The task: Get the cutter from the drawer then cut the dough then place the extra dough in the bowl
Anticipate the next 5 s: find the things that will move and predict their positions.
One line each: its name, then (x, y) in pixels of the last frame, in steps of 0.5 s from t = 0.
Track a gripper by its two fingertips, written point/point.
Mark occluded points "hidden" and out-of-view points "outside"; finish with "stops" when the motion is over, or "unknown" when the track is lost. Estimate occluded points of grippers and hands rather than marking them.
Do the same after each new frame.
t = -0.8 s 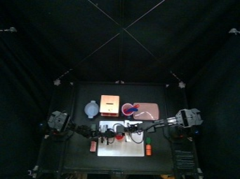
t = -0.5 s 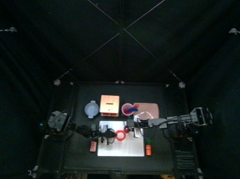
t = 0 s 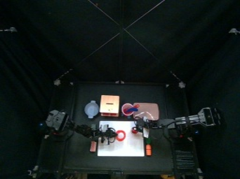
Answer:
red dough ring: (120, 135) (120, 135) (120, 135) (120, 135) (120, 135) (120, 135) (120, 126) (107, 113) (96, 104) (94, 107) (93, 109)
left gripper: (118, 135)/(118, 134) (119, 136)/(119, 134) (118, 137)/(118, 133) (117, 138)/(117, 132) (118, 138)/(118, 133) (118, 136)/(118, 134) (118, 126)/(118, 124) (106, 113)/(106, 112) (96, 104)/(95, 102) (94, 107)/(93, 105) (93, 108)/(91, 107)
right gripper: (133, 129)/(133, 127) (132, 131)/(132, 129) (129, 131)/(130, 127) (127, 132)/(128, 126) (126, 132)/(127, 126) (126, 132)/(127, 126) (126, 129)/(127, 123) (126, 128)/(127, 122) stops

